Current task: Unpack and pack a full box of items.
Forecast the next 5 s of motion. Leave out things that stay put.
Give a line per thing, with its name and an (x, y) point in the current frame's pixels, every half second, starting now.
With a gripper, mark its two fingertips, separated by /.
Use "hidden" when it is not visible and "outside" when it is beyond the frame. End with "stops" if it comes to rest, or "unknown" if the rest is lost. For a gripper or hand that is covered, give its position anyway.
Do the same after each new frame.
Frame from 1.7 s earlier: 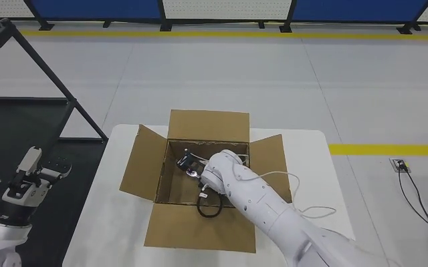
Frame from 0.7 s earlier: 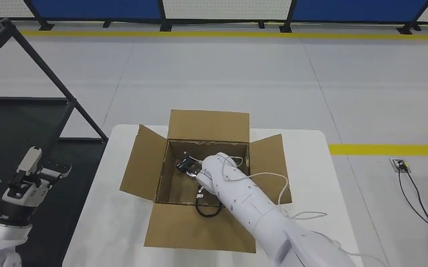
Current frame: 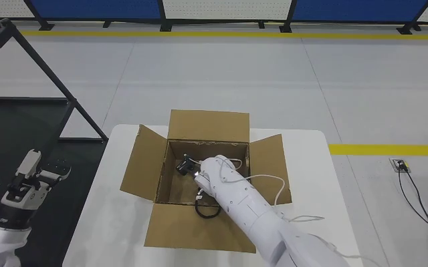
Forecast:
robot's left gripper: (62, 161)/(33, 152) (64, 161)/(35, 152) (68, 159)/(41, 148) (68, 158)/(42, 146) (68, 158)/(42, 146) (67, 159)/(40, 148) (65, 159)/(38, 148) (63, 160)/(35, 149) stops
robot's right gripper: (204, 185)/(207, 182) (200, 181)/(203, 178) (196, 174)/(199, 170) (205, 180)/(208, 176) (210, 188)/(216, 181) (210, 188)/(217, 179) (207, 189)/(216, 179) (212, 188)/(215, 184) (206, 181)/(208, 179) (200, 175)/(203, 173) (212, 181)/(214, 179)

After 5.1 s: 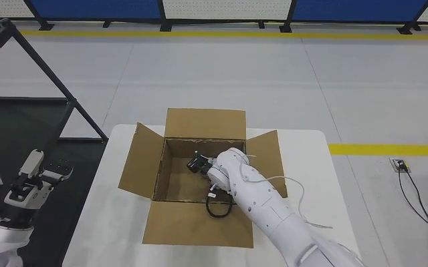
green-handled ratchet wrench: (219, 188) (219, 188) (219, 188) (220, 187) (223, 178) (225, 169) (242, 164) (306, 178) (315, 192) (306, 192) (305, 199)
robot's left gripper: (64, 161)/(36, 152) (63, 161)/(35, 151) (62, 161)/(34, 150) (61, 161)/(32, 150) (61, 160)/(32, 150) (64, 160)/(34, 149) (70, 160)/(42, 151) (82, 157)/(59, 147) (89, 156)/(71, 145) (87, 157)/(68, 146) (93, 155)/(77, 144)
robot's right gripper: (216, 184)/(218, 181) (211, 190)/(223, 177) (211, 187)/(220, 177) (215, 184)/(216, 183) (204, 174)/(205, 173) (195, 160)/(196, 159) (233, 144)/(235, 143) (303, 164)/(305, 164) (313, 181)/(314, 182) (303, 181)/(304, 181) (303, 192)/(304, 192)

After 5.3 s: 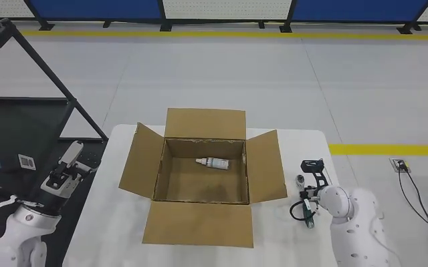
robot's left gripper: (93, 154)/(77, 143) (88, 154)/(71, 143) (81, 158)/(58, 147) (64, 164)/(34, 154) (59, 169)/(27, 160) (66, 166)/(38, 157) (63, 167)/(34, 157) (65, 164)/(38, 154) (63, 164)/(36, 153) stops
robot's right gripper: (298, 193)/(309, 193) (291, 181)/(314, 179) (264, 176)/(316, 156) (206, 176)/(240, 141) (189, 179)/(214, 146) (192, 185)/(215, 152) (198, 182)/(223, 156) (205, 186)/(226, 158) (208, 182)/(231, 157) (209, 191)/(230, 163) (203, 187)/(223, 158)

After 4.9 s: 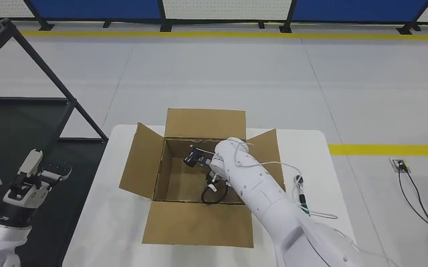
small white bottle: (213, 164) (213, 166) (211, 168) (209, 170) (196, 172) (194, 172) (191, 173) (190, 172) (193, 167) (200, 170) (207, 178)
robot's left gripper: (63, 162)/(35, 151) (61, 162)/(32, 151) (63, 161)/(35, 150) (61, 162)/(32, 151) (63, 162)/(36, 151) (61, 164)/(33, 153) (62, 164)/(35, 154) (62, 165)/(34, 155) (73, 162)/(49, 152) (78, 160)/(56, 150) (78, 160)/(57, 149)
robot's right gripper: (204, 189)/(223, 159) (207, 190)/(227, 162) (203, 194)/(218, 163) (205, 197)/(222, 167) (194, 191)/(212, 163) (191, 190)/(207, 168) (193, 187)/(201, 175) (195, 180)/(201, 170) (197, 172)/(203, 163) (205, 177)/(211, 167) (214, 193)/(226, 173)

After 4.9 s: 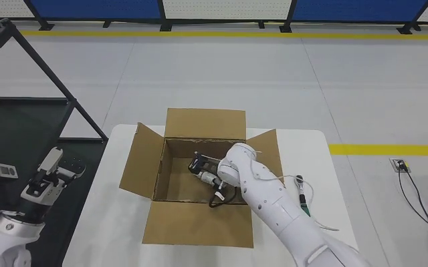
small white bottle: (207, 178) (207, 179) (207, 178) (208, 177) (200, 168) (198, 161) (214, 148) (236, 140) (271, 162) (305, 185) (316, 194)
robot's left gripper: (78, 160)/(56, 149) (78, 160)/(57, 149) (78, 161)/(56, 151) (76, 162)/(54, 153) (76, 163)/(52, 154) (79, 164)/(56, 155) (80, 165)/(58, 156) (87, 164)/(66, 156) (99, 161)/(82, 152) (104, 157)/(90, 148) (106, 158)/(93, 147)
robot's right gripper: (214, 188)/(222, 174) (210, 196)/(223, 172) (208, 187)/(219, 174) (212, 187)/(218, 178) (201, 175)/(206, 168) (198, 171)/(204, 162) (198, 174)/(205, 166) (241, 142)/(253, 136) (316, 163)/(327, 162) (313, 199)/(322, 200) (310, 204)/(319, 204)

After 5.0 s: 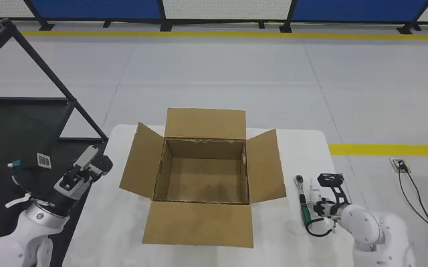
robot's left gripper: (106, 158)/(93, 147) (105, 158)/(92, 147) (103, 156)/(89, 145) (95, 152)/(78, 140) (94, 152)/(75, 139) (73, 152)/(42, 138) (74, 152)/(45, 139) (69, 155)/(38, 142) (65, 159)/(32, 147) (68, 162)/(36, 151) (67, 163)/(34, 152)
robot's right gripper: (310, 204)/(319, 204) (304, 205)/(321, 205) (301, 202)/(325, 203) (300, 182)/(336, 185) (295, 182)/(330, 183) (279, 181)/(301, 180) (267, 176)/(267, 176) (258, 176)/(259, 176) (253, 178)/(253, 178) (249, 180)/(249, 180) (244, 181)/(244, 181)

